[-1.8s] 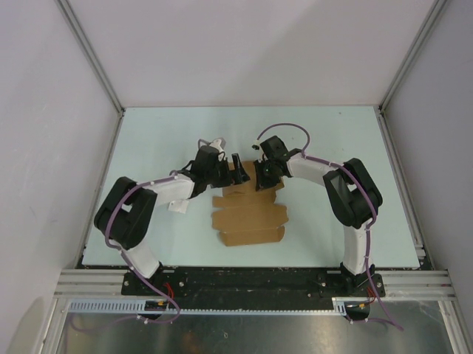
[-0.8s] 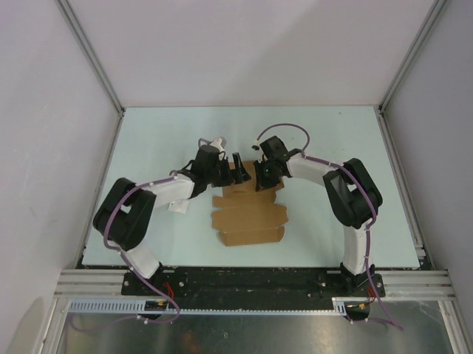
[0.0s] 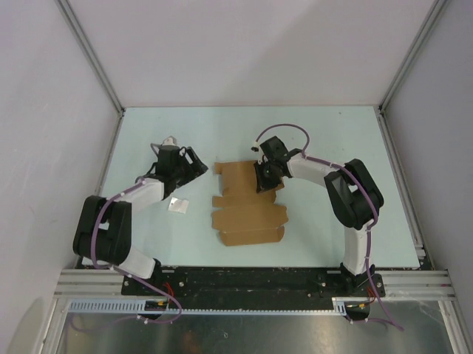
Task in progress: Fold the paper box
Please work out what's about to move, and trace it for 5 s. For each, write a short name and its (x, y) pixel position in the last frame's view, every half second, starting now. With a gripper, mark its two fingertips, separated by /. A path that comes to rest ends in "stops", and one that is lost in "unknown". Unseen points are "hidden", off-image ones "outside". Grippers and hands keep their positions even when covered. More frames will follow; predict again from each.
brown cardboard box blank: (249, 204) (249, 204) (248, 203) (248, 203) (248, 203) (242, 208) (240, 209) (240, 209) (239, 209) stops
robot's left gripper: (190, 177)/(205, 168) (197, 177)/(210, 169) (203, 173)/(216, 165) (208, 172)/(222, 165) (191, 167)/(204, 159) (186, 173)/(199, 165) (186, 182)/(197, 175) (197, 176)/(207, 170) (207, 175)/(217, 170) (213, 174)/(223, 169) (206, 175)/(217, 170)
robot's right gripper: (258, 192)/(258, 192) (256, 186)/(256, 186) (257, 184)/(257, 184) (257, 188)/(257, 188) (253, 191)/(253, 191) (244, 198)/(245, 198) (244, 199)/(245, 198) (244, 199)/(245, 198) (244, 199)/(245, 198) (244, 199)/(244, 199) (247, 196)/(249, 195)

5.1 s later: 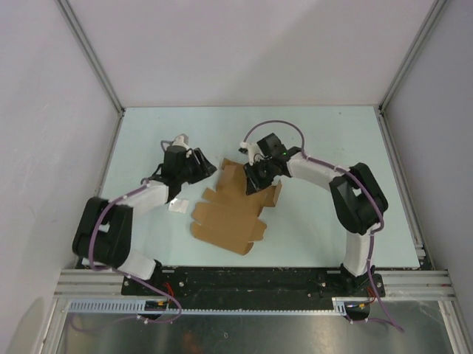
brown cardboard box blank: (236, 207) (236, 207) (236, 207) (236, 207) (237, 208) (249, 219) (253, 219) (253, 221) (251, 223) stops
robot's left gripper: (205, 173)/(215, 169) (211, 192)/(222, 190) (201, 189)/(211, 187) (200, 191)/(210, 189) (199, 191)/(210, 189) (195, 189)/(205, 187) (199, 195)/(204, 193) (212, 184)/(216, 182) (218, 180)/(222, 179) (224, 184)/(227, 183) (228, 186)/(231, 185)
robot's right gripper: (247, 194)/(250, 192) (248, 172)/(254, 170) (274, 174)/(295, 175) (272, 187)/(289, 188) (278, 189)/(280, 189) (287, 186)/(287, 186) (289, 185)/(289, 185) (286, 186)/(286, 186) (284, 187)/(284, 187) stops

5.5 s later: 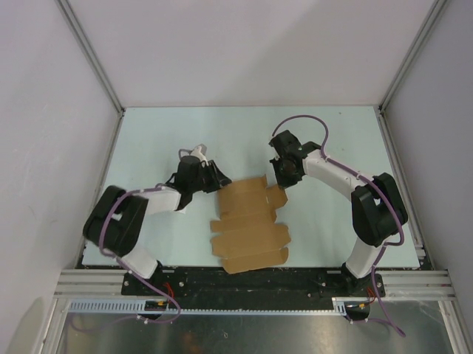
brown cardboard box blank: (250, 224) (254, 215) (254, 214) (252, 217) (251, 217) stops
robot's left gripper: (226, 182)/(230, 181) (198, 191)/(210, 187) (197, 221)/(208, 216) (209, 218)/(219, 214) (216, 218)/(223, 215) (220, 219)/(223, 218) (220, 212)/(223, 212) (221, 213)/(224, 214) (223, 213)/(226, 214) stops
robot's right gripper: (282, 188)/(282, 188) (289, 182)/(289, 182) (289, 181)/(289, 181) (288, 185)/(288, 185) (287, 184)/(287, 184) (286, 186)/(286, 186) stops

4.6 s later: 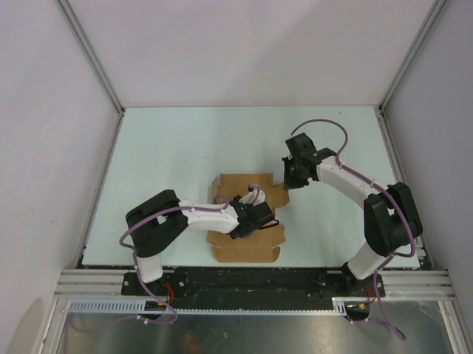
robot's left gripper: (224, 212)/(227, 214) (227, 213)/(229, 215) (228, 214)/(229, 215) (226, 211)/(229, 214) (211, 179)/(226, 182) (190, 172)/(206, 173) (193, 187)/(208, 188) (198, 180)/(211, 179) (199, 176)/(212, 175) (200, 177)/(212, 176) (201, 186)/(212, 185)
robot's right gripper: (285, 188)/(285, 188) (285, 188)/(285, 188) (285, 188)/(285, 188) (284, 189)/(284, 189) (283, 185)/(283, 185) (268, 173)/(268, 173) (260, 170)/(270, 159) (282, 181)/(303, 185) (297, 225)/(311, 240) (290, 233)/(297, 244) (296, 227)/(298, 231)

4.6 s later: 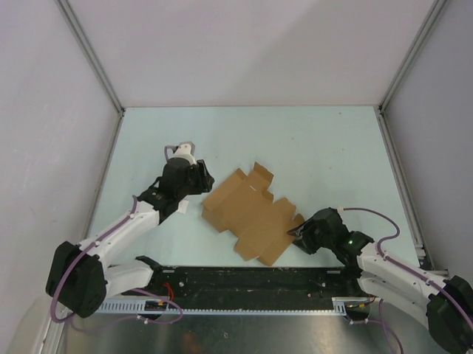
brown cardboard box blank: (253, 215) (245, 211) (238, 208) (237, 207) (240, 207) (246, 209) (258, 213) (263, 216) stops
robot's left gripper: (200, 180)/(212, 179) (201, 186)/(212, 186) (197, 186)/(208, 185) (189, 190)/(204, 187) (200, 190)/(213, 187) (207, 194)/(213, 192) (220, 201)/(221, 201) (226, 201)/(226, 201) (231, 203)/(231, 203) (233, 203)/(233, 203) (227, 204)/(228, 204)
robot's right gripper: (289, 233)/(294, 242) (299, 220)/(302, 224) (285, 202)/(288, 204) (285, 199)/(291, 202) (287, 199)/(293, 202) (280, 207)/(287, 210) (274, 211)/(281, 213) (268, 215)/(275, 217) stops

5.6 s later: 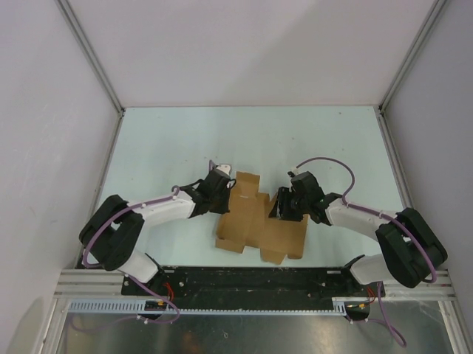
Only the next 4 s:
robot's left gripper: (227, 207)/(227, 207) (229, 199)/(229, 199) (238, 198)/(238, 198) (248, 201)/(248, 201) (251, 201)/(251, 201) (255, 202)/(255, 202) (243, 200)/(244, 201) (235, 194)/(237, 194) (228, 187)/(238, 189)
robot's right gripper: (270, 216)/(279, 217) (269, 218)/(279, 219) (267, 217)/(276, 218) (266, 216)/(275, 218) (265, 216)/(275, 218) (265, 216)/(275, 217) (266, 217)/(277, 219) (279, 219)/(281, 219) (283, 227)/(285, 227)

